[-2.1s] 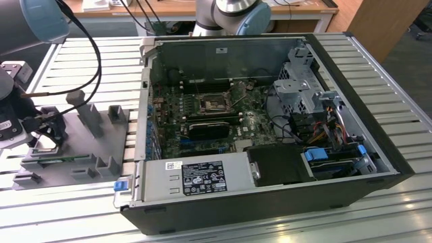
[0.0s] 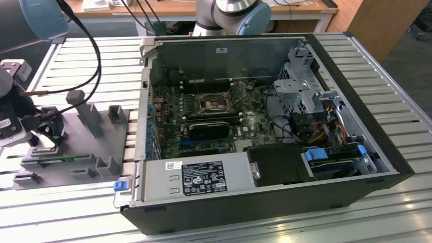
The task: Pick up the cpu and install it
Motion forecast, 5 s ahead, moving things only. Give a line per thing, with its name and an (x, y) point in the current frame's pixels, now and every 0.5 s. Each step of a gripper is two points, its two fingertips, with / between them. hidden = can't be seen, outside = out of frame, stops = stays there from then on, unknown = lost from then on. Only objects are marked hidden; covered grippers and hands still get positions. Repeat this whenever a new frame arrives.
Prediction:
silver square CPU: (45, 143) (44, 142) (43, 140) (42, 139) (41, 137) (40, 137) (40, 136) (39, 135) stops
gripper: (62, 151)/(43, 152) (61, 150)/(42, 151) (60, 149)/(40, 150) (59, 148)/(39, 149) (58, 147)/(38, 148) (57, 146)/(37, 148) (57, 146)/(37, 147) (56, 145)/(36, 146) stops

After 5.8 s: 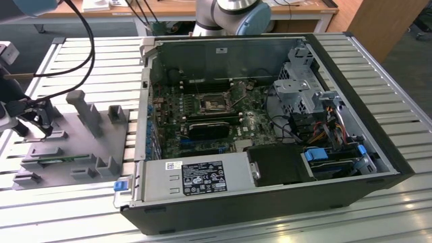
silver square CPU: (36, 133) (35, 132) (34, 132) (34, 131) (33, 130) (33, 130) (31, 129) (30, 128) (29, 126) (27, 125) (26, 124)
gripper: (53, 142)/(33, 143) (53, 142)/(32, 143) (53, 142)/(32, 143) (52, 141)/(31, 142) (52, 141)/(31, 142) (51, 140)/(30, 141) (50, 139)/(29, 140) (49, 138)/(28, 139) (48, 137)/(26, 138) (47, 135)/(25, 136) (46, 134)/(24, 135)

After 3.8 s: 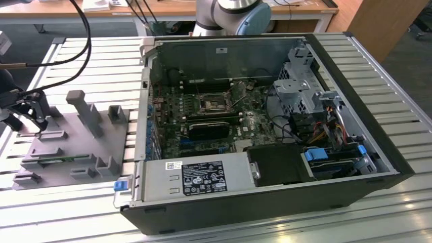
silver square CPU: (30, 127) (28, 126) (27, 125) (25, 123) (24, 122) (23, 121) (22, 120) (21, 119) (19, 118) (17, 116) (15, 114)
gripper: (49, 137)/(27, 138) (47, 136)/(26, 137) (46, 135)/(24, 136) (45, 134)/(23, 135) (44, 133)/(22, 134) (43, 132)/(21, 133) (42, 131)/(20, 132) (41, 130)/(19, 131) (40, 129)/(18, 130) (39, 127)/(16, 128) (37, 125)/(13, 126)

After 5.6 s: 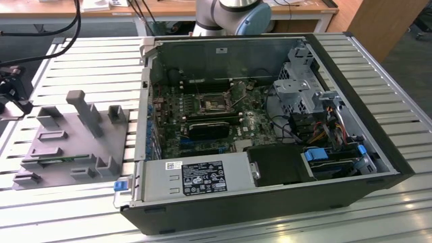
silver square CPU: (11, 111) (9, 109) (7, 106) (5, 104) (3, 102) (1, 100) hidden hidden hidden hidden hidden
gripper: (34, 122)/(10, 123) (32, 120)/(8, 121) (30, 119)/(6, 120) (28, 117)/(4, 118) (26, 115)/(2, 116) (23, 112)/outside (20, 109)/outside (16, 104)/outside (11, 99)/outside (6, 94)/outside (1, 88)/outside

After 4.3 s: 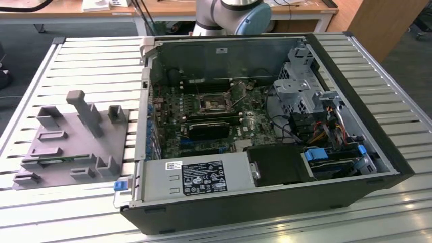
gripper: (8, 96)/outside (3, 90)/outside outside outside outside (1, 79)/outside (8, 78)/outside (13, 77)/outside (19, 77)/outside (25, 76)/outside (29, 76)/(1, 77)

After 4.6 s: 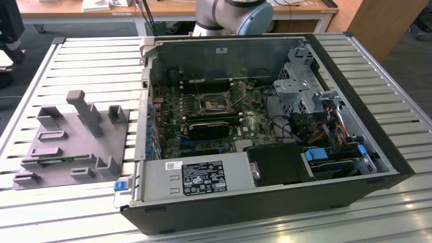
silver square CPU: (1, 61) (5, 61) (9, 60) (13, 60) (18, 60) (23, 60) (28, 59) (34, 59) (39, 59) (43, 59) (46, 59)
gripper: (26, 76)/outside (30, 76)/(1, 77) (34, 76)/(6, 76) (39, 75)/(10, 76) (44, 75)/(15, 76) (48, 75)/(20, 75) (53, 74)/(25, 75) (58, 74)/(30, 75) (62, 74)/(34, 74) (66, 74)/(38, 74) (69, 73)/(41, 74)

